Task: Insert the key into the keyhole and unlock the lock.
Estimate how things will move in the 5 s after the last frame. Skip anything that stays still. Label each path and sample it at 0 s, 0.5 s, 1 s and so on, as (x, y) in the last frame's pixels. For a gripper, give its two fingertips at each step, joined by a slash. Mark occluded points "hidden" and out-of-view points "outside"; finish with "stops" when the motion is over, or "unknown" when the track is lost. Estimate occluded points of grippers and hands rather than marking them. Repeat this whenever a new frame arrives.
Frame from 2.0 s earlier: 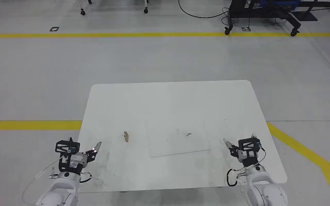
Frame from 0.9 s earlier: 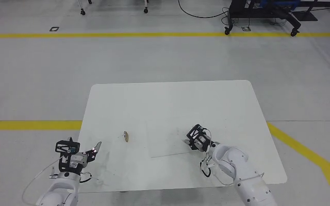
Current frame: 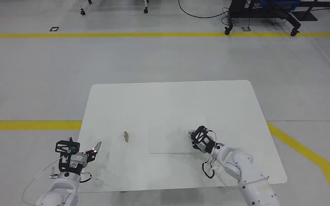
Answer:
small silver key: (191, 133) (188, 135) (187, 138) (193, 138) (189, 138) (179, 138) (177, 137) (175, 137) (175, 139) (175, 141) (183, 135)
robot's left gripper: (69, 139)/(102, 144) (129, 129)/(151, 150) (155, 128)/(172, 152) (153, 121)/(173, 142) (158, 125)/(174, 145) (169, 132)/(173, 146) (176, 138)/(177, 141) (173, 135)/(173, 135) (172, 139)/(172, 139) (172, 138)/(172, 138) (152, 124)/(163, 139)
robot's right gripper: (187, 134)/(187, 134) (185, 136)/(185, 135) (184, 138)/(184, 138) (195, 137)/(196, 137) (189, 137)/(189, 137) (178, 136)/(178, 135) (176, 135)/(176, 135) (175, 136)/(175, 136) (176, 141)/(177, 134) (176, 139)/(176, 139) (182, 135)/(182, 134)

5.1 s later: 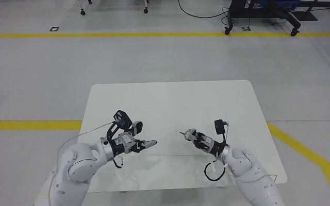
small silver key: (184, 134) (186, 132) (186, 132) (183, 133) (176, 135) (169, 137) (163, 138) (162, 134) (174, 122) (173, 119) (169, 126)
brass padlock: hidden (126, 136) (127, 137) (131, 135) (140, 130) (149, 125) (157, 124) (162, 126) (162, 127) (164, 130) (162, 129)
robot's left gripper: (141, 124)/(157, 145) (111, 132)/(136, 142) (122, 132)/(132, 133) (128, 136)/(128, 137) (147, 130)/(147, 130) (148, 124)/(148, 124) (154, 123)/(154, 123) (158, 126)/(158, 126) (159, 125)/(159, 125) (160, 129)/(160, 129) (158, 128)/(158, 128)
robot's right gripper: (184, 133)/(185, 133) (187, 131)/(187, 131) (187, 131)/(187, 131) (187, 131)/(187, 131) (187, 131)/(187, 131) (175, 135)/(175, 135) (160, 141)/(161, 141) (161, 134)/(161, 134) (178, 119)/(178, 119) (174, 118)/(174, 118) (168, 124)/(168, 124)

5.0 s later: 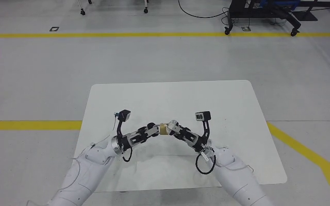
small silver key: (169, 126) (174, 117) (169, 122) (164, 126) (159, 135) (158, 133) (158, 133) (157, 135) stops
brass padlock: (162, 129) (161, 129) (155, 130) (149, 131) (143, 125) (148, 125) (150, 127) stops
robot's left gripper: (158, 128)/(158, 128) (158, 128)/(158, 128) (157, 128)/(157, 129) (159, 127)/(159, 127) (151, 118)/(151, 118) (154, 118)/(154, 118) (155, 120)/(155, 120) (153, 118)/(153, 118) (153, 119)/(153, 119) (152, 119)/(152, 119) (154, 121)/(154, 121)
robot's right gripper: (168, 124)/(168, 124) (176, 116)/(176, 116) (163, 122)/(163, 122) (154, 130)/(154, 130) (160, 135)/(160, 135) (160, 131)/(161, 131) (158, 132)/(158, 132) stops

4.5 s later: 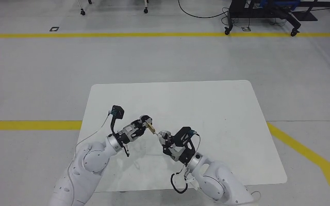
small silver key: (158, 135) (160, 135) (161, 134) (163, 134) (166, 128) (160, 128) (171, 124) (172, 123) (173, 122) stops
brass padlock: (150, 127) (150, 127) (151, 128) (148, 127) (144, 119) (146, 119) (157, 109) (166, 112) stops
robot's left gripper: (152, 119)/(152, 119) (154, 121)/(154, 121) (151, 121)/(151, 121) (150, 120)/(150, 120) (147, 112)/(147, 112) (149, 112)/(149, 112) (157, 101)/(157, 101) (166, 103)/(166, 103) stops
robot's right gripper: (157, 135)/(157, 134) (157, 134)/(157, 134) (160, 132)/(160, 131) (163, 131)/(164, 131) (168, 124)/(169, 124) (163, 125)/(163, 125) (175, 123)/(175, 123) (176, 123)/(176, 123) (175, 121)/(175, 121) stops

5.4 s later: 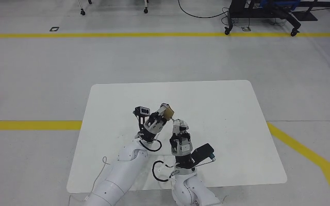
small silver key: (174, 121) (173, 121) (173, 120) (170, 120) (169, 120) (170, 122) (167, 125) (166, 127) (166, 128) (157, 133) (173, 141)
brass padlock: (168, 113) (168, 113) (168, 114) (165, 114) (164, 115) (165, 116) (163, 118) (161, 121) (160, 122) (160, 126) (174, 134)
robot's left gripper: (168, 104)/(168, 104) (169, 105)/(168, 105) (169, 105)/(169, 105) (164, 105)/(164, 105) (166, 107)/(166, 107) (165, 108)/(165, 108) (164, 110)/(164, 110) (162, 112)/(162, 112) (160, 112)/(160, 112) (165, 114)/(165, 114) (178, 127)/(178, 127)
robot's right gripper: (176, 119)/(177, 119) (175, 119)/(176, 118) (176, 117)/(179, 116) (171, 120)/(177, 118) (170, 118)/(171, 118) (172, 118)/(172, 118) (168, 122)/(168, 122) (165, 124)/(165, 125) (168, 124)/(167, 124) (201, 121)/(181, 128) (205, 121)/(180, 129)

